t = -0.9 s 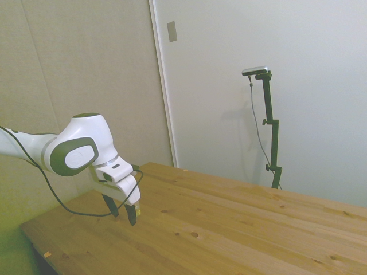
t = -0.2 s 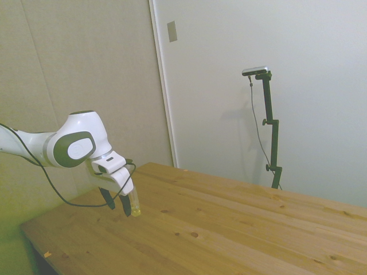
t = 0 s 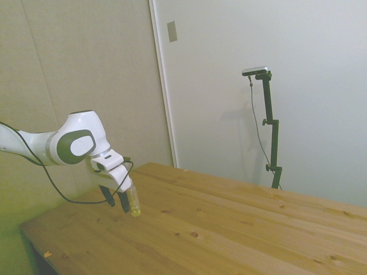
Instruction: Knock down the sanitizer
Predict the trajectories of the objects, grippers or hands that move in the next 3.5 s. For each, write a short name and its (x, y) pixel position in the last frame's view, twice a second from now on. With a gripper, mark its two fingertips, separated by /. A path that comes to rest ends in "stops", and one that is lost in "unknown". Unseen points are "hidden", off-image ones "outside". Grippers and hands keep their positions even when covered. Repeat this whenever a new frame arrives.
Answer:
clear sanitizer bottle: (132, 197) (132, 197) (132, 197) (135, 197) (153, 197) stops
robot gripper: (112, 207)/(126, 213) (114, 206)/(121, 209) (121, 204)/(123, 205) (127, 201)/(129, 202) (149, 191)/(150, 192) (156, 186)/(157, 187) (150, 187)/(151, 187) (138, 192)/(139, 192)

